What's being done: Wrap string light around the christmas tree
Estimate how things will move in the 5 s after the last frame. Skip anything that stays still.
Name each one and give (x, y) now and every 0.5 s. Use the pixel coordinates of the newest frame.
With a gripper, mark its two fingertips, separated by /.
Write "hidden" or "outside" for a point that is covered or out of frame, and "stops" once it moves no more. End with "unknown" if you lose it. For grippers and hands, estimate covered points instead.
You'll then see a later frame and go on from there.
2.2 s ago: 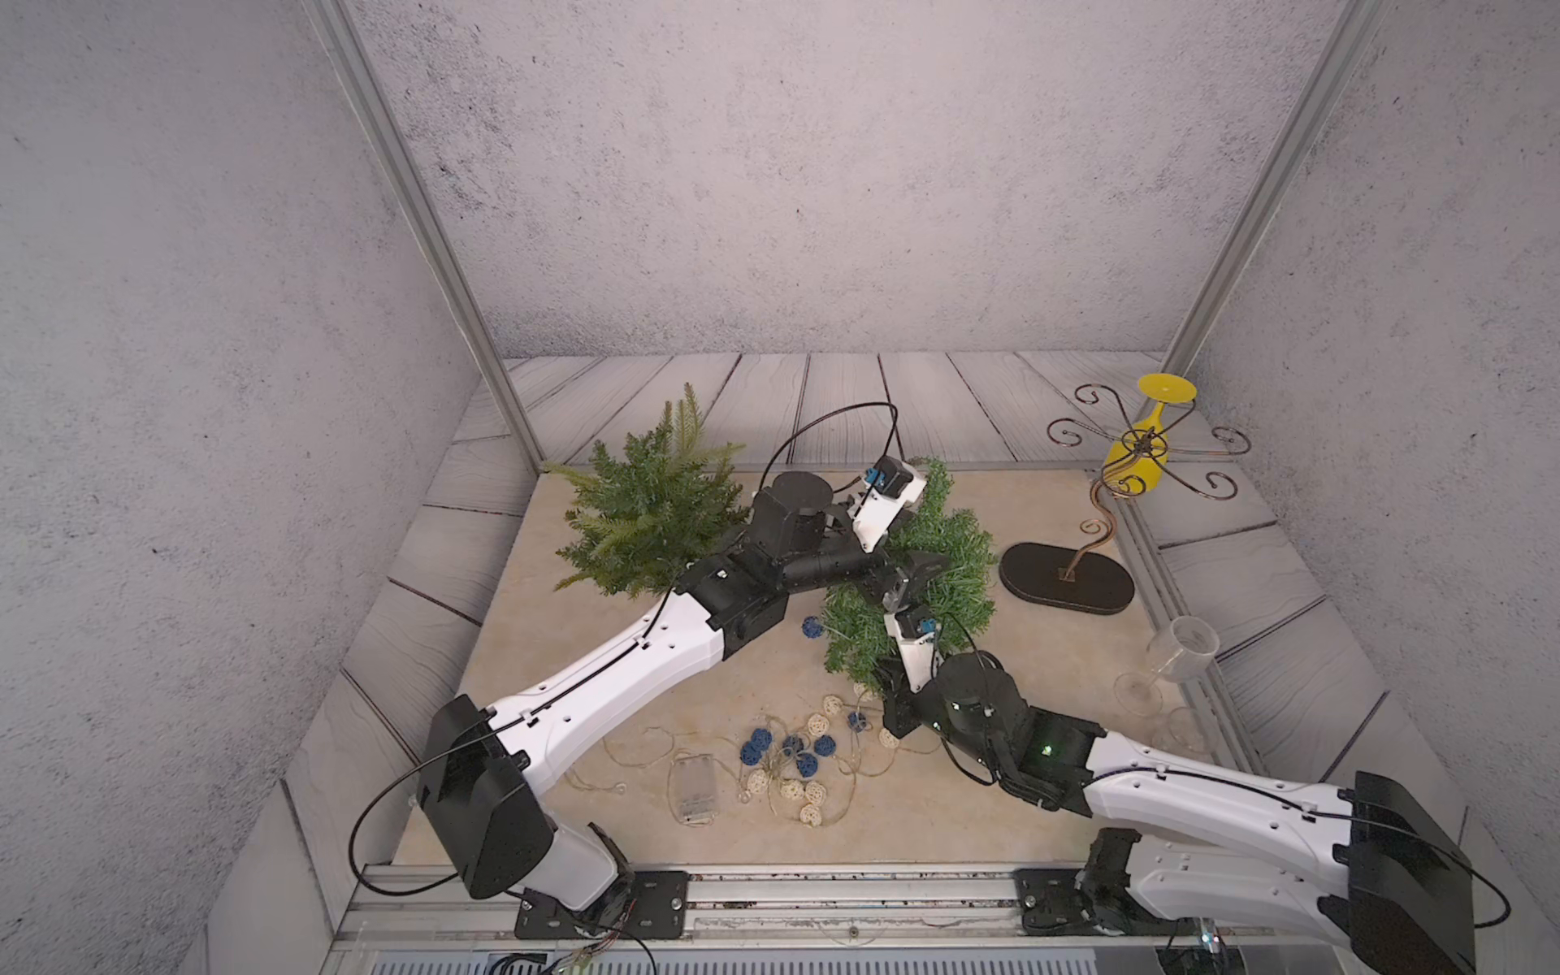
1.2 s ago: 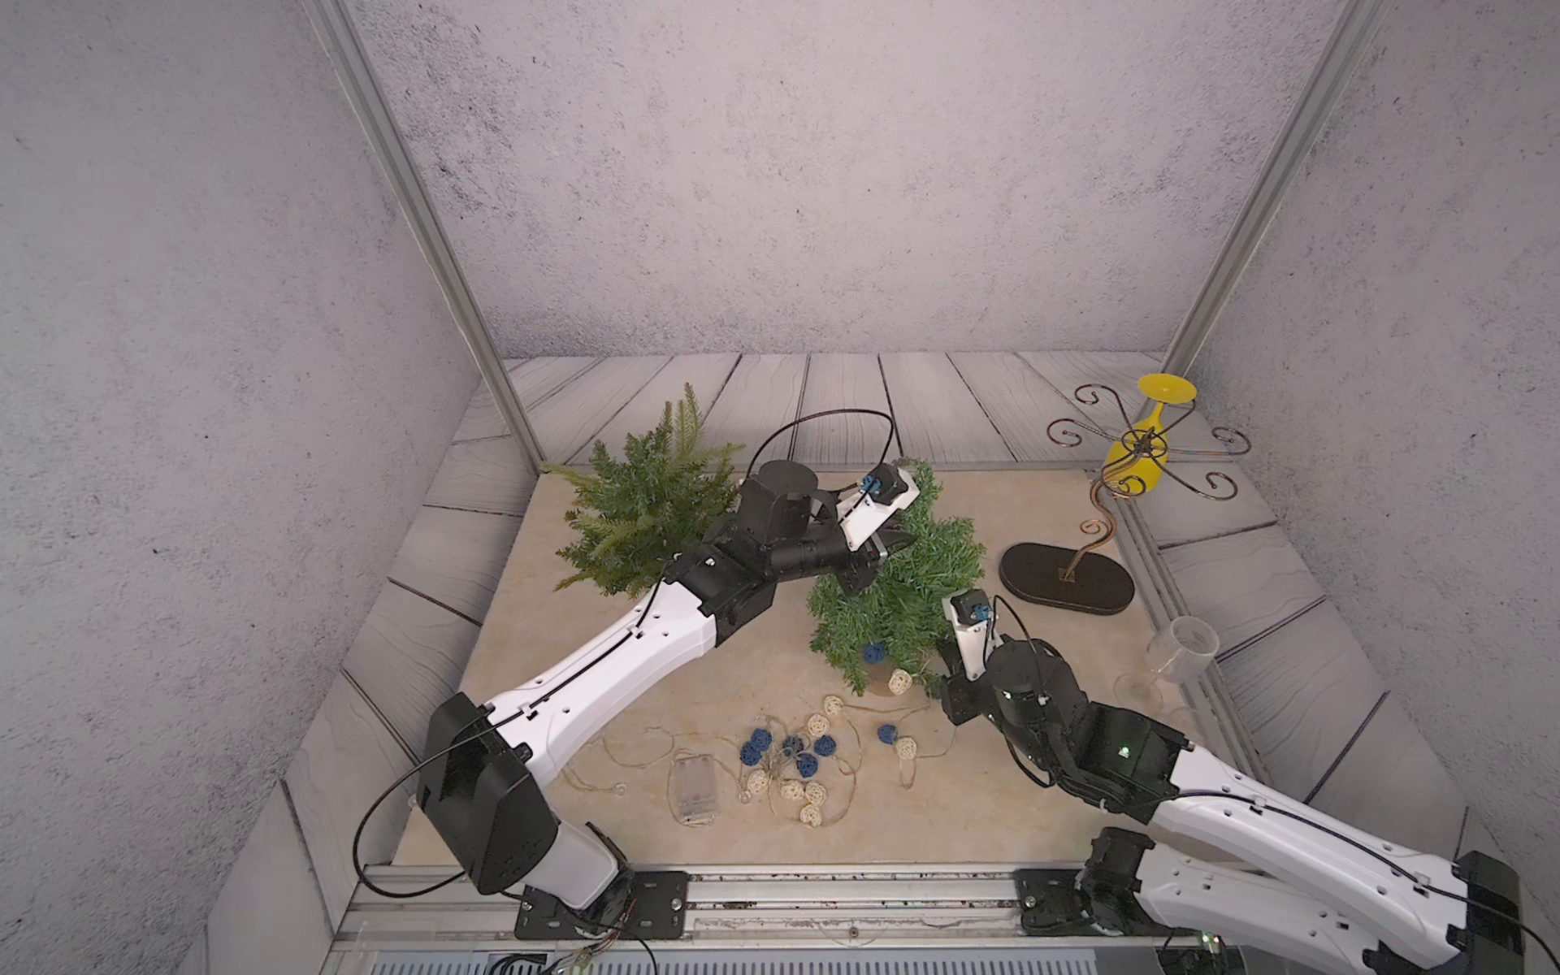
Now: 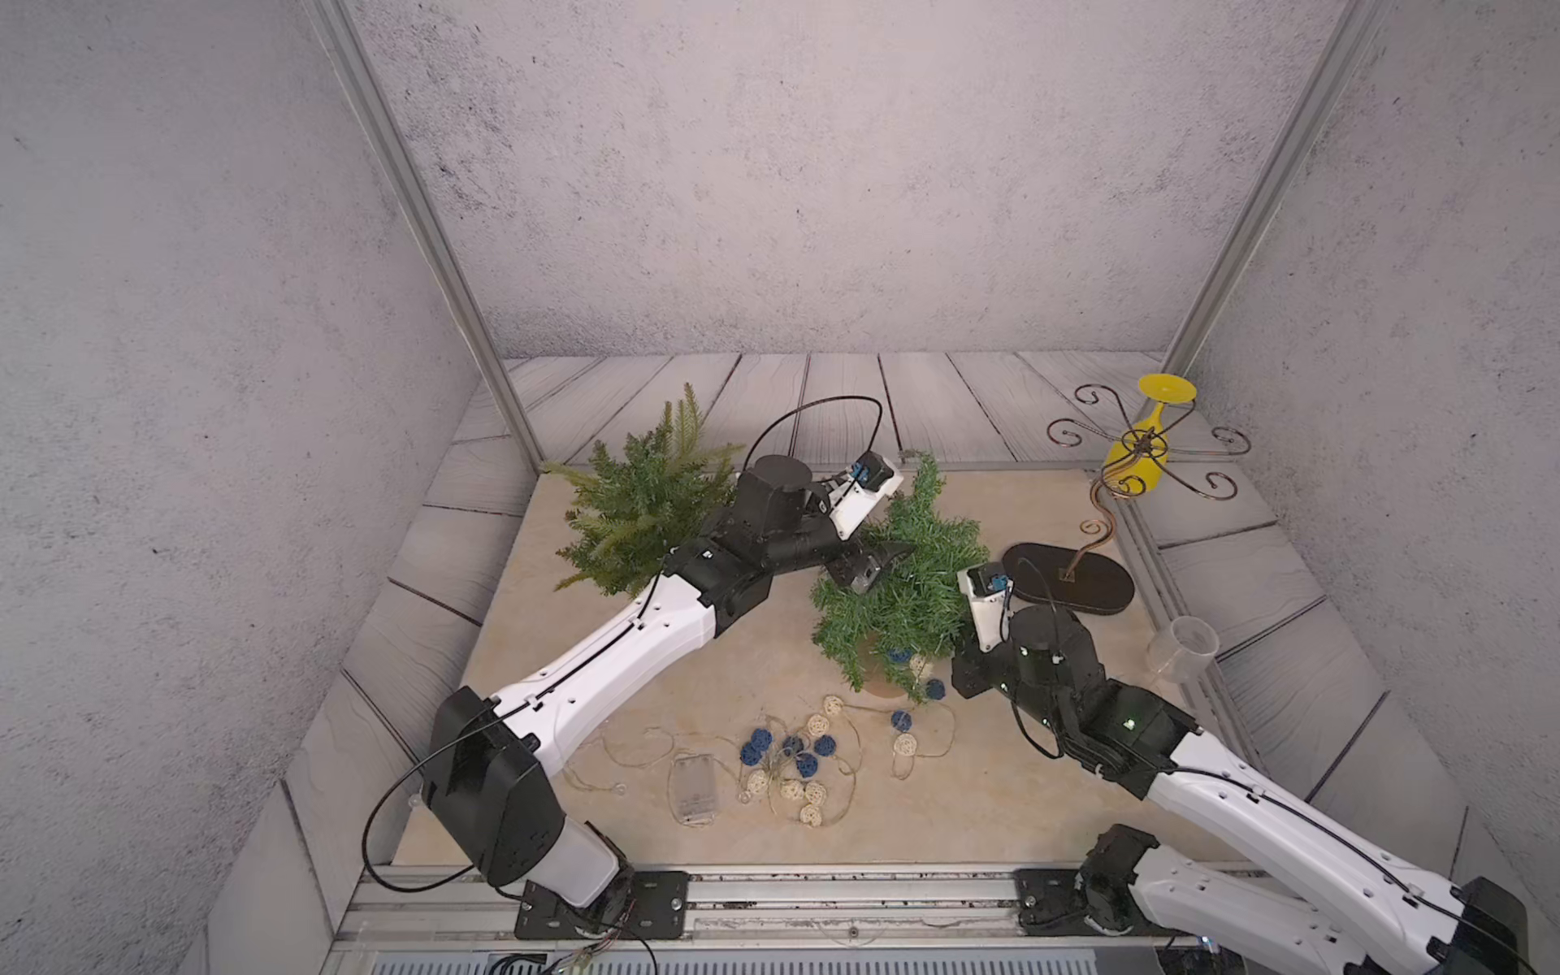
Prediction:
blue and white ball string light: (838, 739) (838, 739) (838, 739) (838, 739) (841, 739) (843, 744) (841, 748) (844, 743) (851, 741) (873, 731) (898, 718)
robot's left gripper: (877, 499)/(912, 546) (764, 516)/(826, 553) (772, 622)/(812, 649) (851, 722)/(884, 752) (893, 752)/(893, 753) (902, 730)/(903, 731) (914, 693)/(914, 694) (928, 673)/(929, 674) (912, 654)/(921, 663) (828, 672)/(869, 715) (866, 728)/(896, 786)
robot's right gripper: (947, 622)/(948, 622) (943, 626)/(943, 626) (943, 628)/(944, 628) (939, 631)/(940, 631) (942, 634)/(943, 634) (931, 658)/(966, 648) (938, 696)/(977, 681) (885, 764)/(910, 731) (906, 734)/(907, 734) (921, 685)/(921, 684) (941, 629)/(941, 628)

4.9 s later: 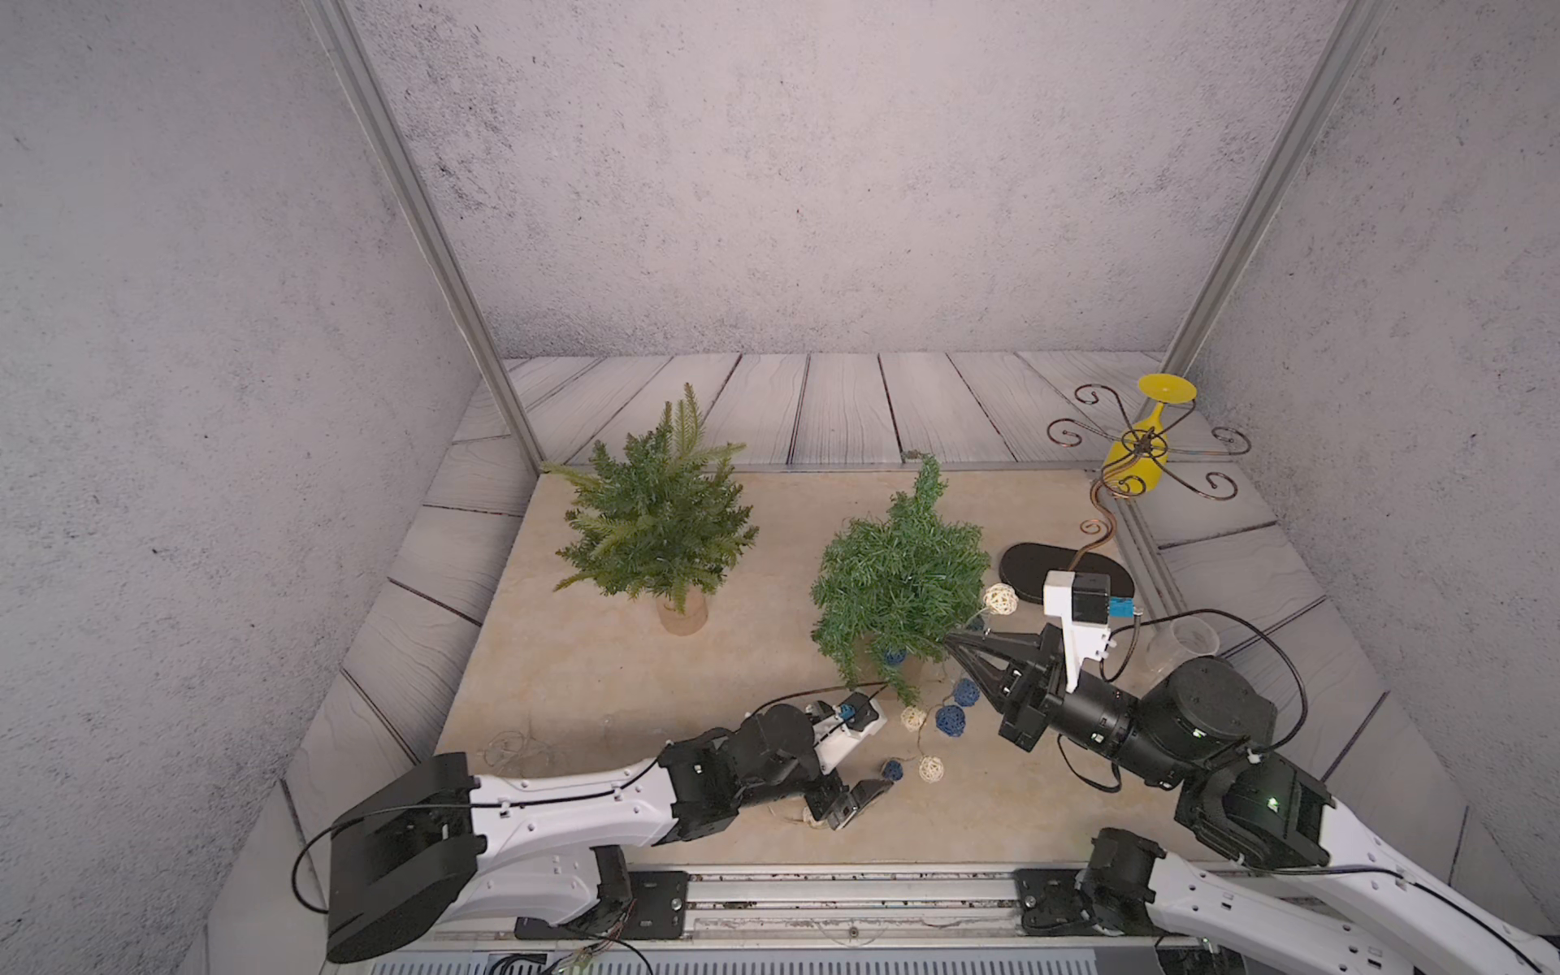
blue and white ball string light: (897, 719) (904, 702) (909, 664) (897, 599) (890, 551) (856, 548) (826, 573) (833, 591) (839, 608) stops
robot's left gripper: (858, 726)/(890, 783) (893, 737)/(893, 739) (839, 623)/(840, 624) (813, 473)/(814, 474) (819, 407)/(821, 407) (743, 444)/(744, 445) (709, 451)/(710, 451) (739, 470)/(740, 470) (784, 494)/(785, 494) (780, 493)/(781, 493) (771, 493)/(772, 494)
robot's right gripper: (940, 634)/(940, 633) (958, 598)/(959, 598) (1027, 533)/(1028, 533) (1024, 439)/(1025, 439) (1028, 381)/(1028, 381) (959, 409)/(965, 410) (936, 428)/(960, 430) (954, 489)/(991, 489) (912, 678)/(941, 640) (792, 681)/(826, 643) (772, 632)/(773, 631)

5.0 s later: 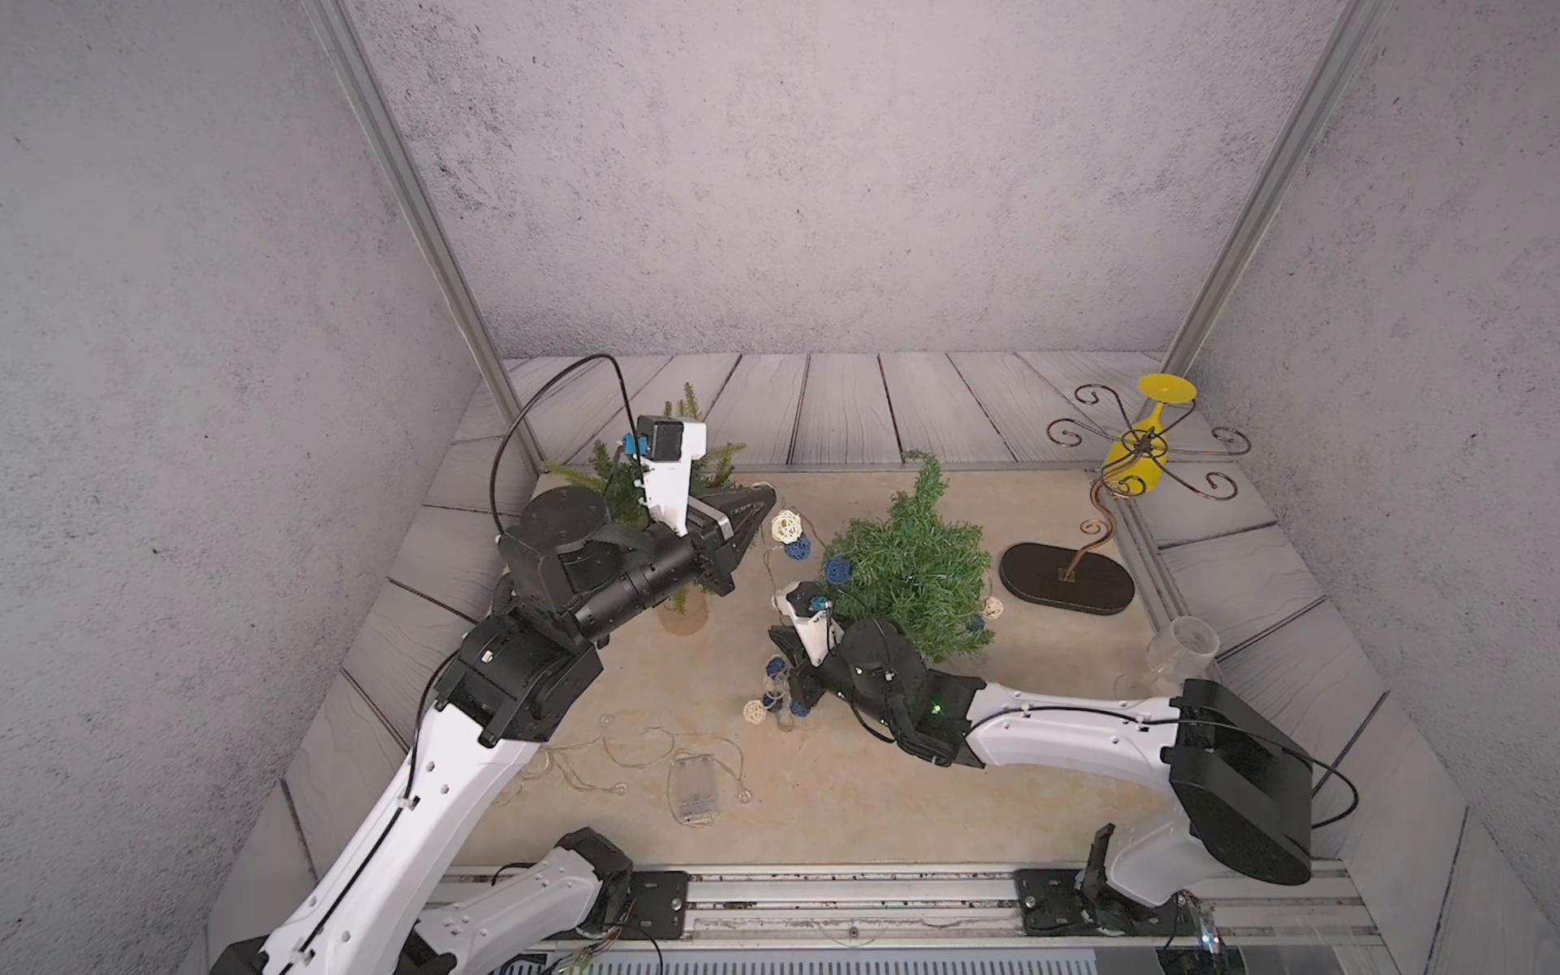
blue and white ball string light: (841, 614) (883, 625) (926, 631) (971, 615) (975, 586) (951, 560) (919, 558) (909, 570) (903, 579) (898, 579) (889, 578)
robot's left gripper: (771, 493)/(772, 494) (780, 489)/(781, 489) (823, 505)/(824, 505) (867, 554)/(868, 555) (879, 586)/(880, 586) (868, 599)/(898, 617) (812, 572)/(859, 599) (831, 498)/(873, 523) (876, 462)/(914, 491) (917, 470)/(919, 471) (890, 441)/(891, 442)
robot's right gripper: (772, 632)/(773, 631) (867, 646)/(868, 645) (1012, 629)/(1013, 629) (1094, 569)/(1096, 569) (1049, 497)/(1050, 497) (1015, 448)/(1016, 448) (941, 432)/(942, 431) (909, 456)/(910, 455) (884, 441)/(884, 441) (887, 444)/(887, 444) (908, 448)/(922, 438)

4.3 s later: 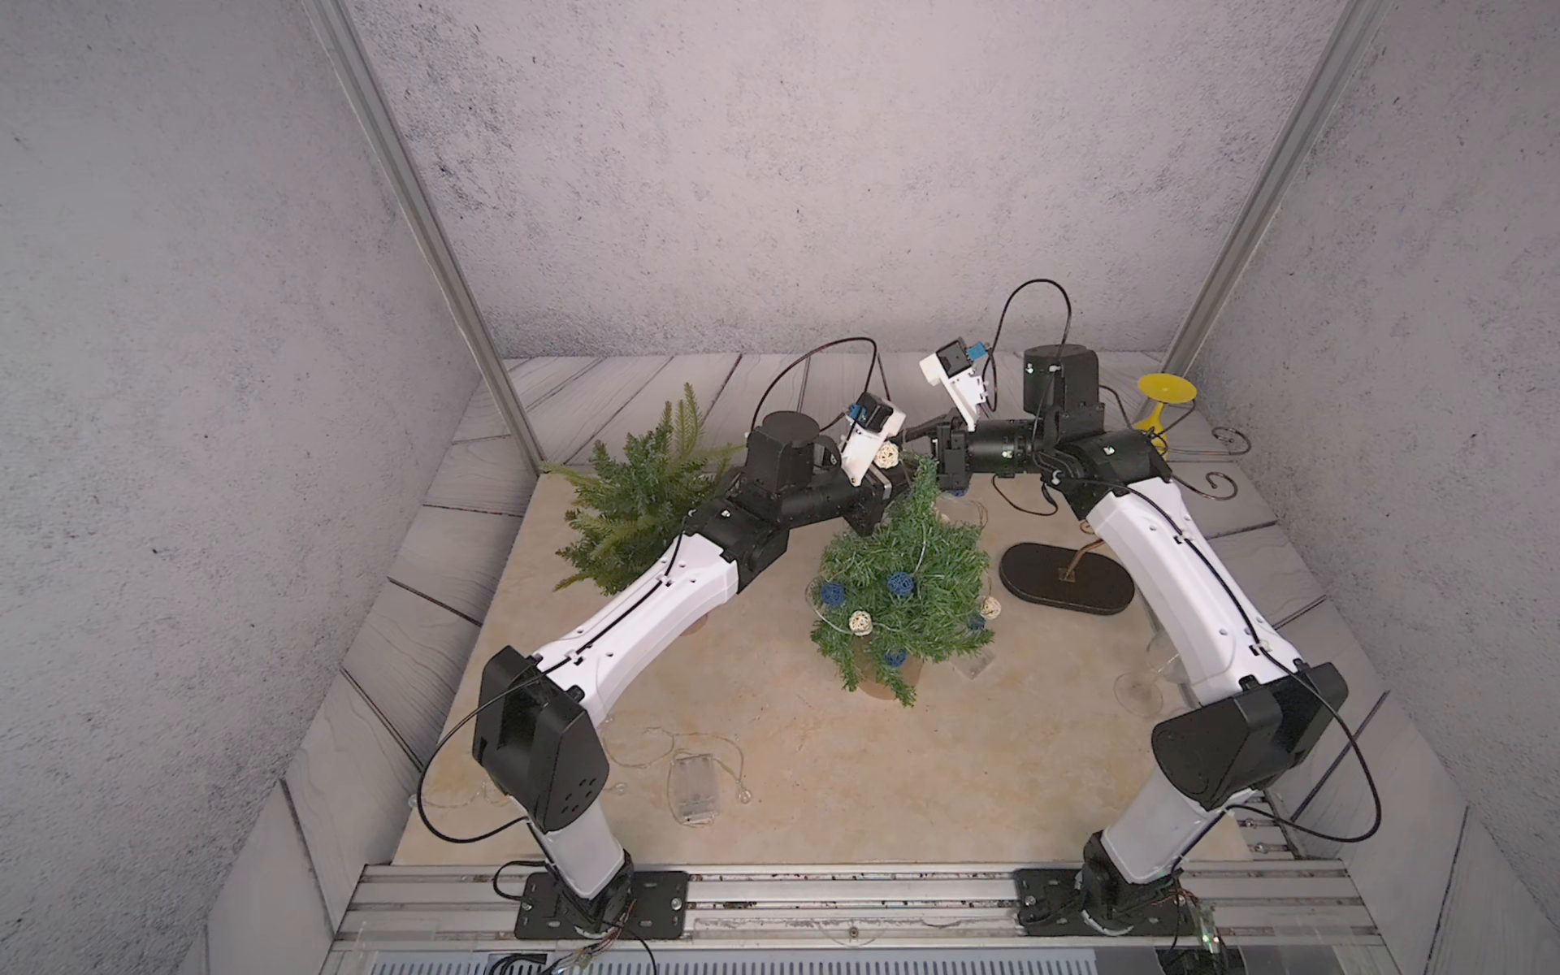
dense green christmas tree: (902, 585) (894, 583) (887, 581) (885, 580) (890, 579) (896, 578) (910, 570) (916, 564) stops
robot's left gripper: (912, 471)/(916, 475) (902, 463)/(903, 464) (885, 431)/(886, 432) (856, 497)/(857, 498) (868, 490)/(868, 490) (903, 506)/(904, 507) (931, 490)/(932, 490) (921, 501)/(921, 502) (904, 507)/(923, 517) (892, 497)/(929, 515) (854, 465)/(903, 487)
robot's right gripper: (881, 449)/(882, 449) (898, 445)/(899, 444) (909, 467)/(928, 458) (925, 479)/(949, 470) (937, 485)/(964, 479) (942, 517)/(965, 512) (915, 508)/(938, 499) (928, 502)/(948, 497) (924, 506)/(940, 501) (922, 517)/(939, 513) (942, 518)/(977, 509)

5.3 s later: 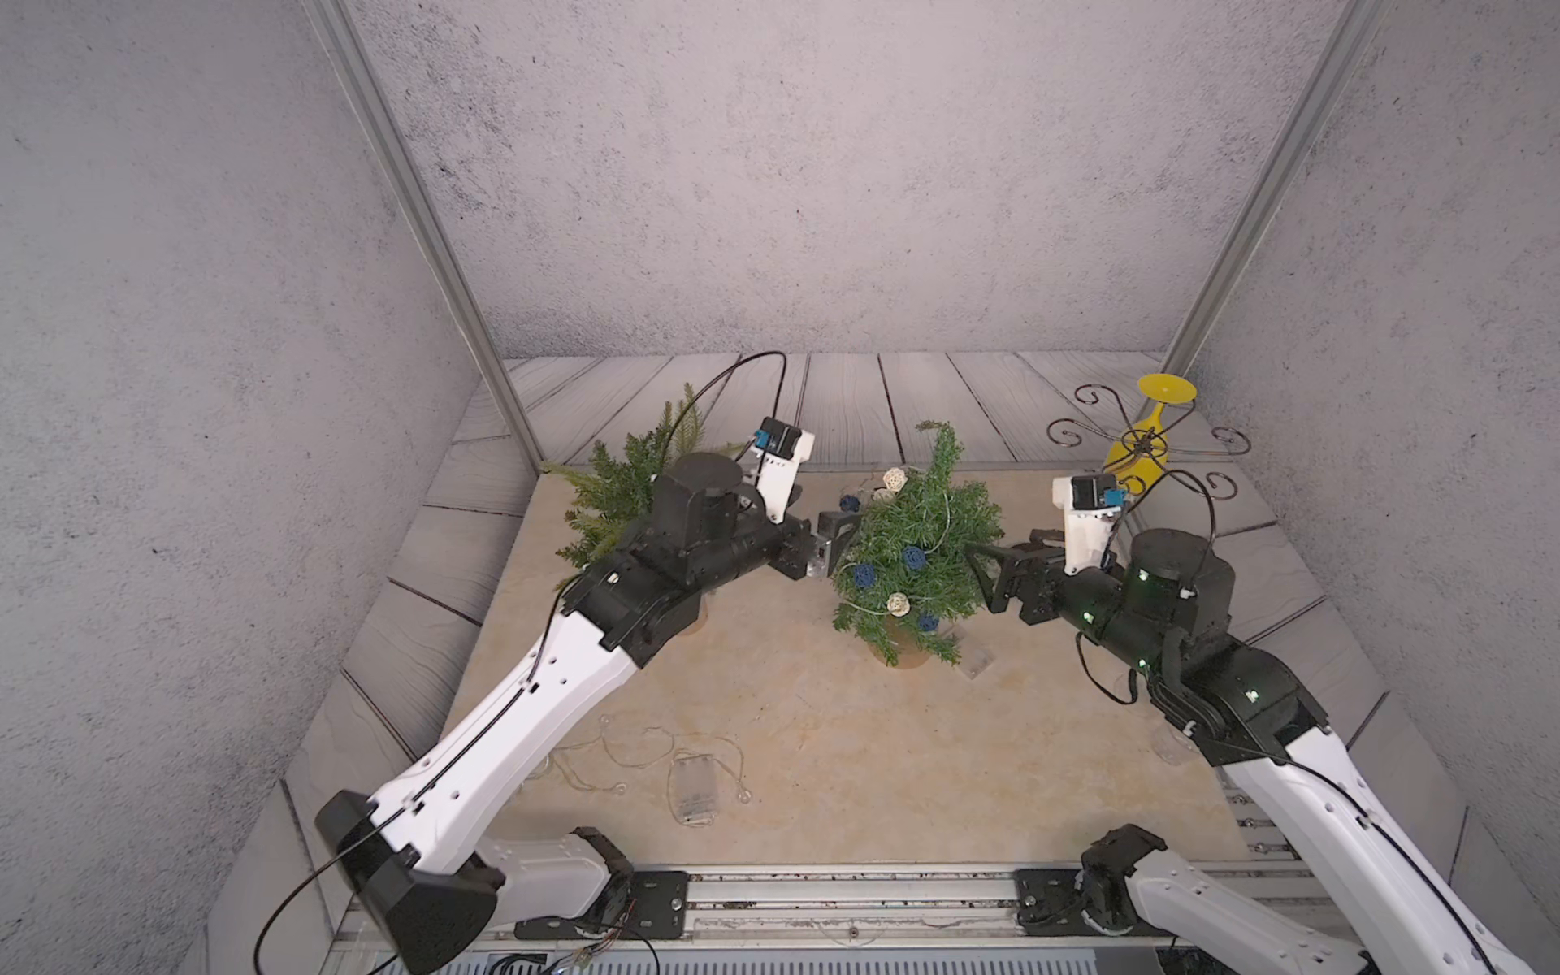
thin wire string light with clear battery box: (643, 773) (643, 773) (643, 773) (643, 773) (643, 773) (639, 770) (639, 770) (641, 764) (651, 750) (664, 746) (667, 746)
robot's left gripper: (802, 491)/(858, 518) (711, 599)/(771, 619) (678, 672)/(735, 672) (678, 704)/(735, 700) (683, 706)/(732, 700) (663, 689)/(708, 676) (669, 688)/(713, 676) (662, 675)/(706, 661) (672, 682)/(715, 669) (695, 701)/(729, 694) (686, 679)/(720, 673)
robot's right gripper: (968, 546)/(1029, 536) (972, 614)/(1028, 607) (881, 686)/(933, 643) (816, 724)/(861, 670) (771, 770)/(807, 715) (707, 808)/(735, 756) (681, 819)/(716, 756) (680, 793)/(718, 743) (743, 740)/(784, 700) (773, 744)/(813, 702) (780, 746)/(823, 701)

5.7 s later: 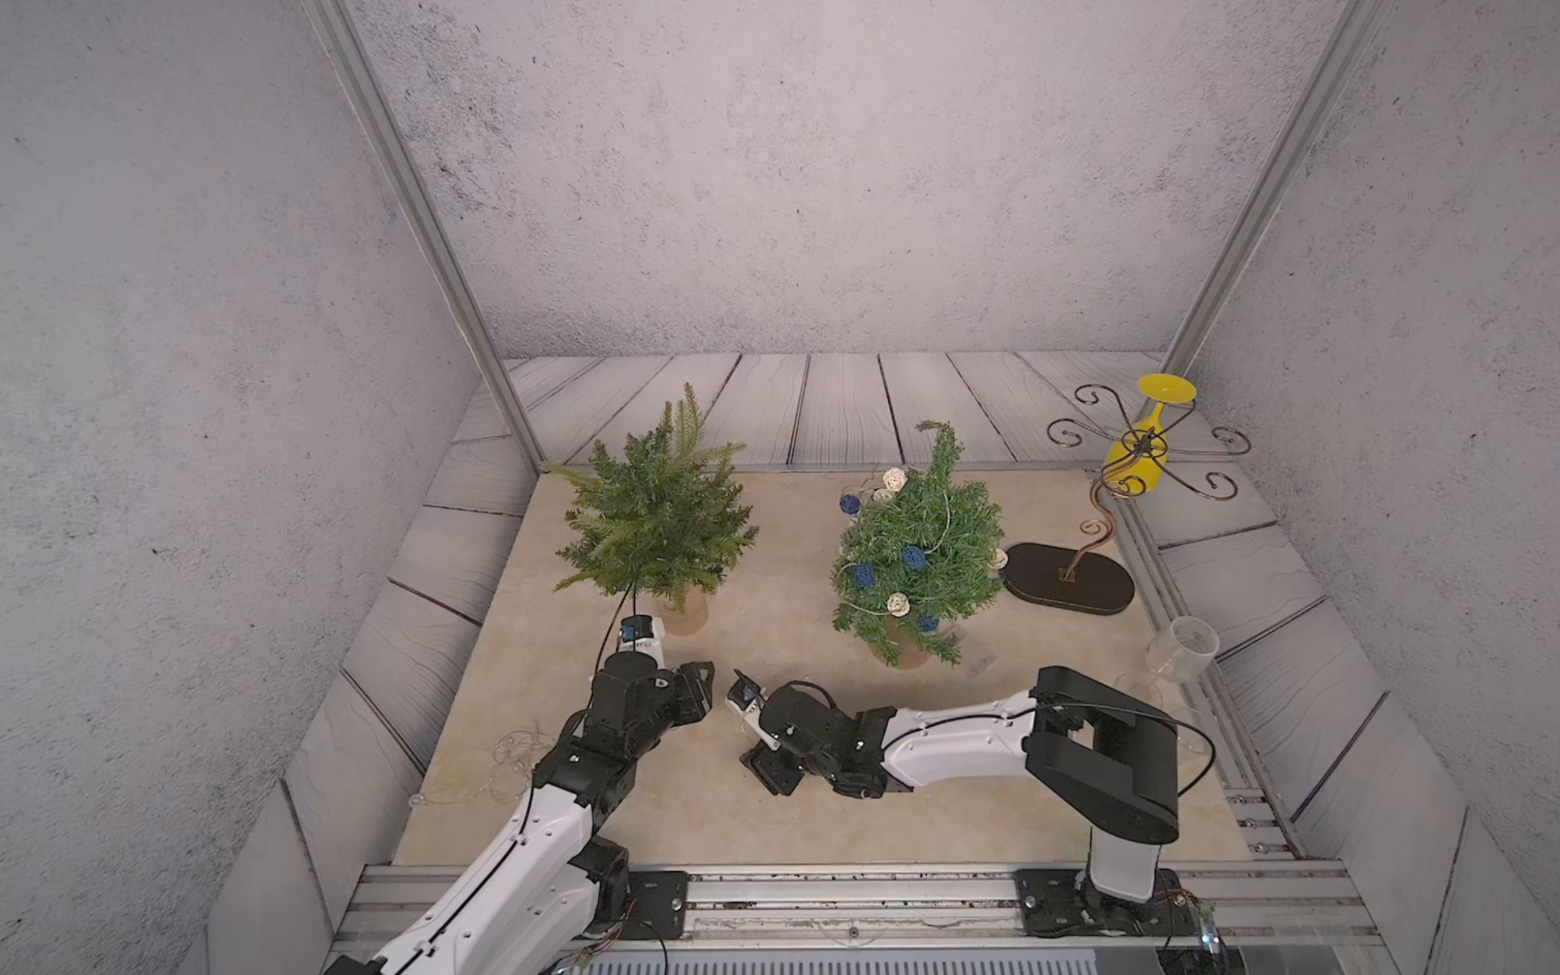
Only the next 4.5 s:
robot's left gripper: (684, 674)/(712, 667) (686, 677)/(714, 670) (718, 682)/(744, 680) (729, 696)/(754, 696) (766, 694)/(794, 702) (770, 685)/(794, 694) (792, 680)/(795, 682) (767, 661)/(768, 661) (738, 668)/(739, 668) (731, 671)/(732, 671)
robot's right gripper: (745, 758)/(770, 725) (761, 747)/(762, 746) (774, 735)/(775, 733) (789, 693)/(809, 678) (819, 709)/(835, 698) (812, 712)/(827, 700) (815, 708)/(830, 697) (801, 712)/(821, 695) (729, 714)/(750, 694) (734, 691)/(737, 689)

